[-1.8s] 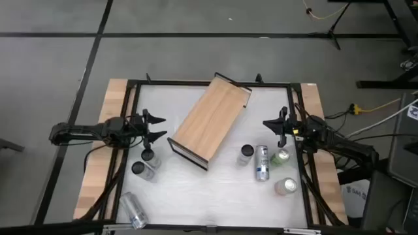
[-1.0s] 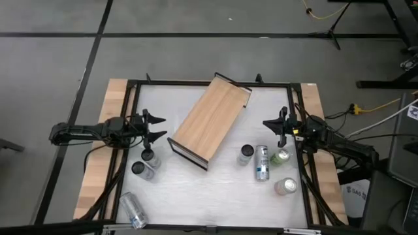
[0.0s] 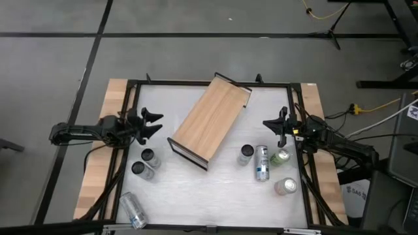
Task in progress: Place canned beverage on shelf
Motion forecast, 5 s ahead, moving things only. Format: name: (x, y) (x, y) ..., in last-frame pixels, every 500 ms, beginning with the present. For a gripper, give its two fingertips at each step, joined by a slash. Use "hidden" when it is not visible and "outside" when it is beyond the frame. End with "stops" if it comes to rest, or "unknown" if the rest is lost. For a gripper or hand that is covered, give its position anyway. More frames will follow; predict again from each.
robot's left gripper: (164, 116)/(163, 126) (162, 107)/(163, 113) (166, 112)/(172, 115) (152, 141)/(163, 142) (140, 153)/(154, 154) (142, 153)/(155, 155) (140, 153)/(154, 154) (141, 151)/(154, 152) (140, 151)/(157, 153) (140, 152)/(158, 154) (141, 153)/(158, 157)

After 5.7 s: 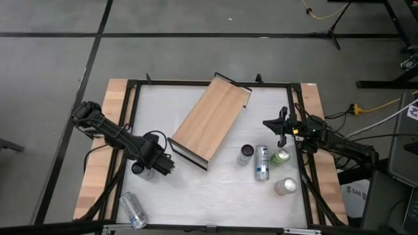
silver can with black lid: hidden hidden hidden hidden (161, 157) (164, 157) (190, 136) (197, 122) (182, 125) (177, 125) (180, 121)
robot's left gripper: (139, 155)/(156, 159) (141, 153)/(158, 156) (143, 154)/(155, 156) (142, 154)/(153, 156) (145, 151)/(156, 152) (150, 146)/(160, 148) (180, 127)/(188, 128) (185, 110)/(193, 111) (170, 117)/(179, 120) (165, 115)/(174, 119) (166, 114)/(175, 117)
robot's right gripper: (263, 123)/(263, 123) (263, 123)/(263, 123) (263, 123)/(263, 123) (263, 123)/(263, 123) (263, 123)/(263, 123) (263, 123)/(263, 123) (263, 123)/(263, 123) (263, 124)/(263, 124) (263, 122)/(263, 122) (263, 122)/(263, 120) (274, 117)/(271, 109)

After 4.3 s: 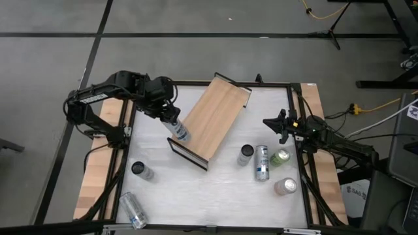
silver can with black lid: (175, 127) (179, 123) (183, 118) (186, 116) (189, 116) (191, 116) (195, 118) (199, 121) (202, 122) (205, 111) (216, 86)
robot's left gripper: (165, 117)/(174, 120) (165, 115)/(174, 118) (168, 111)/(178, 113) (175, 109)/(185, 111) (177, 110)/(187, 112) (179, 108)/(189, 110) (181, 107)/(190, 109) (183, 109)/(193, 112) (187, 112)/(196, 115) (185, 112)/(196, 115) (175, 104)/(185, 107)
robot's right gripper: (263, 121)/(263, 121) (269, 120)/(267, 114) (269, 110)/(268, 101) (237, 109)/(237, 97) (212, 115)/(211, 103) (196, 122)/(198, 108) (197, 125)/(200, 111) (198, 127)/(201, 115) (199, 128)/(200, 118) (200, 126)/(202, 117) (210, 99)/(213, 90)

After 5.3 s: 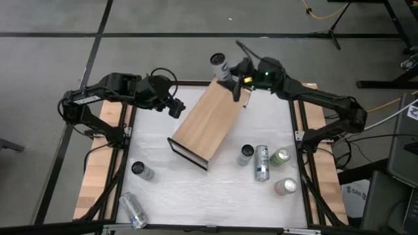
silver can with black lid: (222, 70) (221, 74) (219, 78) (218, 82) stops
robot's left gripper: (174, 102)/(185, 108) (174, 95)/(185, 101) (176, 93)/(187, 99) (176, 91)/(187, 97) (179, 93)/(190, 99) (181, 94)/(192, 101) (181, 95)/(192, 101) (181, 95)/(192, 102) (183, 103)/(193, 110) (164, 127)/(175, 134) (154, 150)/(167, 155)
robot's right gripper: (218, 80)/(221, 71) (221, 84)/(224, 76) (214, 86)/(218, 79) (213, 87)/(217, 80) (212, 89)/(217, 80) (212, 89)/(217, 79) (214, 86)/(220, 75) (214, 76)/(220, 66) (217, 68)/(224, 56) (220, 91)/(224, 76) (217, 126)/(217, 109)

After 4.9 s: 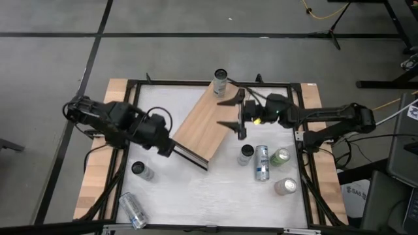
silver can with black lid: (142, 171) hidden hidden hidden hidden hidden hidden hidden (148, 179) (158, 173) (172, 153)
robot's left gripper: (156, 146)/(169, 151) (143, 169)/(157, 171) (133, 171)/(148, 174) (131, 170)/(146, 172) (131, 168)/(145, 171) (131, 167)/(146, 169) (132, 166)/(146, 168) (135, 167)/(146, 169) (137, 170)/(148, 175) (147, 167)/(157, 172) (165, 136)/(174, 140)
robot's right gripper: (217, 121)/(217, 105) (218, 138)/(216, 122) (219, 144)/(216, 128) (219, 145)/(217, 128) (219, 145)/(217, 128) (219, 145)/(217, 128) (219, 145)/(217, 128) (219, 145)/(217, 128) (218, 139)/(217, 122) (217, 134)/(218, 118) (216, 132)/(218, 117)

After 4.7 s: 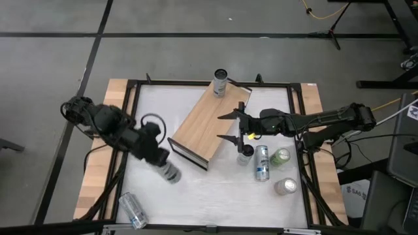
silver can with black lid: (165, 169) (177, 142) (189, 120) (199, 121) (201, 121) (201, 121) (201, 120) (203, 119) (206, 118) (210, 117) (224, 107)
robot's left gripper: (154, 157)/(164, 162) (169, 124)/(178, 128) (177, 112)/(187, 115) (186, 113)/(196, 117) (193, 114)/(202, 117) (192, 114)/(202, 117) (193, 114)/(202, 118) (191, 113)/(201, 115) (190, 113)/(201, 116) (187, 106)/(197, 110) (167, 88)/(177, 96)
robot's right gripper: (217, 134)/(218, 118) (216, 131)/(218, 116) (208, 125)/(212, 110) (198, 129)/(202, 114) (197, 130)/(202, 115) (197, 129)/(201, 117) (199, 128)/(202, 117) (200, 128)/(203, 118) (202, 131)/(204, 120) (205, 128)/(207, 117) (227, 101)/(232, 90)

